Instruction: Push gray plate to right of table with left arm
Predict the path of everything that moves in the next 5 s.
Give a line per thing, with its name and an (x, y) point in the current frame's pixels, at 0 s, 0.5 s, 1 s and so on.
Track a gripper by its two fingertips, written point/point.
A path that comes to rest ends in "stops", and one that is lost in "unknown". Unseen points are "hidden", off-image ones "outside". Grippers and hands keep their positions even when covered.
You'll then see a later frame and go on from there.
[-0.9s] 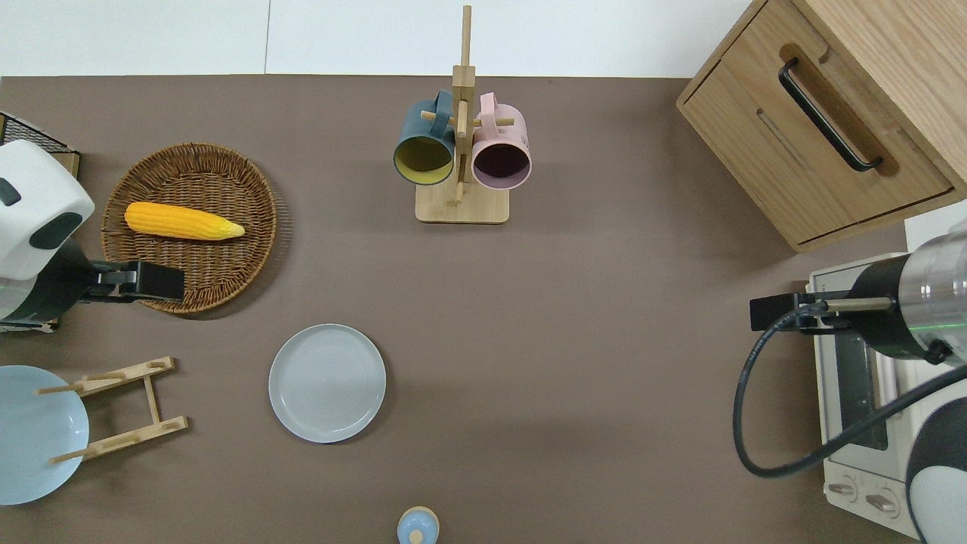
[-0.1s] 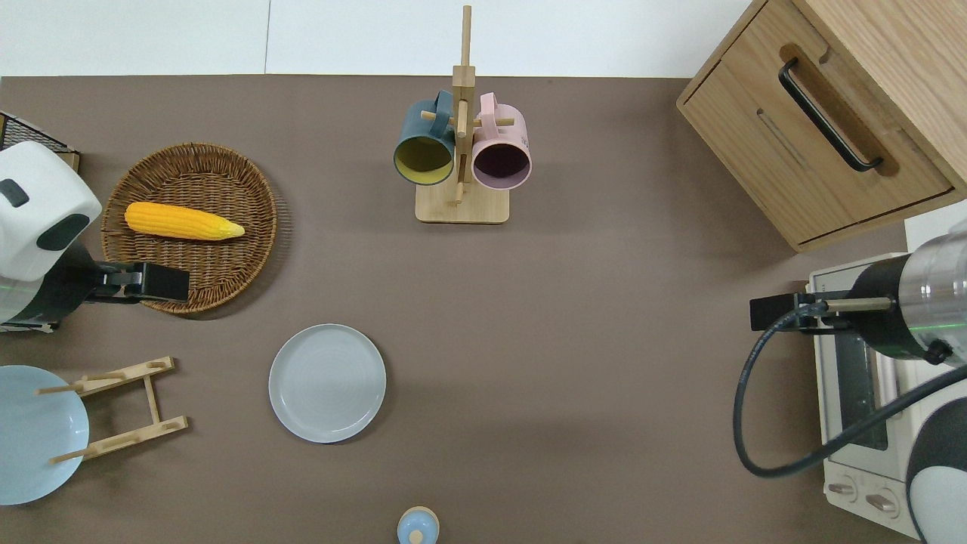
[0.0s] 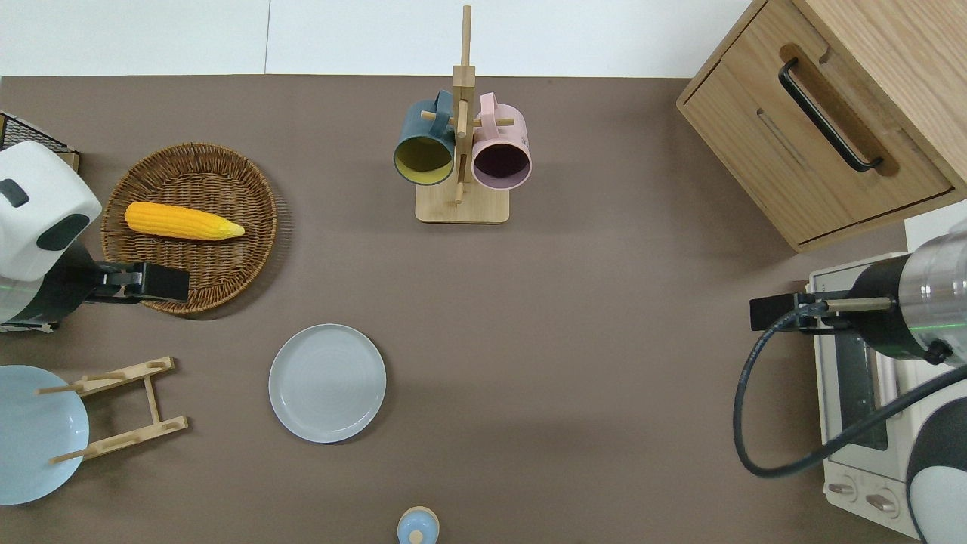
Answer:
gray plate: (326, 382) (326, 382) (326, 382) (326, 382) (326, 382) (326, 382) (326, 382) (326, 382) (326, 382) (340, 384) (418, 391)
robot's left gripper: (183, 293)/(97, 295) (185, 293)/(99, 295) (204, 309)/(125, 310) (240, 330)/(174, 332) (260, 358)/(202, 365) (286, 376)/(234, 388) (293, 386)/(242, 397) (293, 398)/(259, 405) (279, 400)/(275, 401) (301, 402)/(299, 403) (375, 414)/(373, 415)

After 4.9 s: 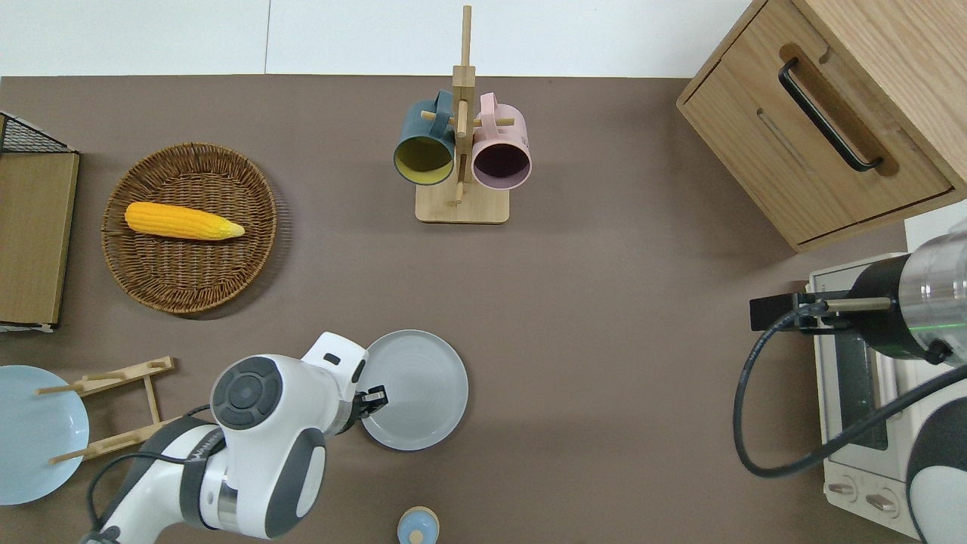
gray plate: (411, 390) (463, 396) (489, 396) (513, 396) (536, 395) (550, 391) (558, 385) stops
robot's left gripper: (365, 412)/(362, 413) (417, 420)/(415, 421) (452, 423)/(450, 424) (477, 422)/(475, 423) (496, 421)/(494, 422) (511, 414)/(509, 415) (526, 402)/(502, 416) (519, 383)/(476, 412) (475, 352)/(428, 388) (359, 318)/(303, 347) (273, 302)/(208, 321)

